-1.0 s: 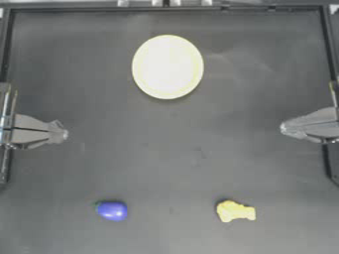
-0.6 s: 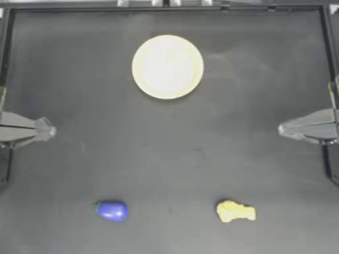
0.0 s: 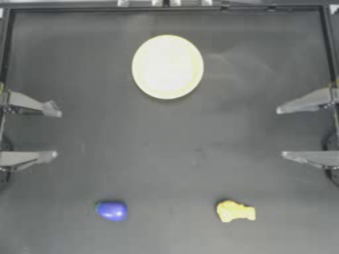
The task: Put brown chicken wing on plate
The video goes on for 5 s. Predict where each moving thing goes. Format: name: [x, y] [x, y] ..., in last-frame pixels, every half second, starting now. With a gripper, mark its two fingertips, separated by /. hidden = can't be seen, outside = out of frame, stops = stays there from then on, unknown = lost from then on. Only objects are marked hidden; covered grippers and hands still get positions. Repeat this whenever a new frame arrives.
left gripper: [61, 115]/[57, 154] [63, 116]/[59, 157] [65, 117]/[60, 158] [65, 115]/[61, 156] [65, 115]/[61, 156] [65, 115]/[61, 156] [65, 115]/[61, 156] [65, 115]/[61, 156] [65, 115]/[61, 156] [66, 115]/[62, 156] [68, 116]/[64, 156]
right gripper: [278, 111]/[282, 154] [271, 121]/[278, 160] [257, 146]/[263, 184] [252, 169]/[255, 205] [242, 185]/[245, 218] [234, 193]/[236, 225] [230, 198]/[232, 228] [228, 200]/[231, 227] [228, 202]/[230, 223] [224, 187]/[225, 204] [210, 130]/[209, 150]

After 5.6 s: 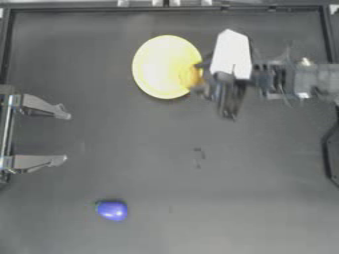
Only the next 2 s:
brown chicken wing: [197, 78] [177, 57] [170, 57] [165, 66] [165, 61]
right gripper: [194, 66]/[190, 89] [174, 47]/[168, 65] [169, 49]/[164, 64] [165, 57]/[161, 72] [165, 52]/[161, 67]

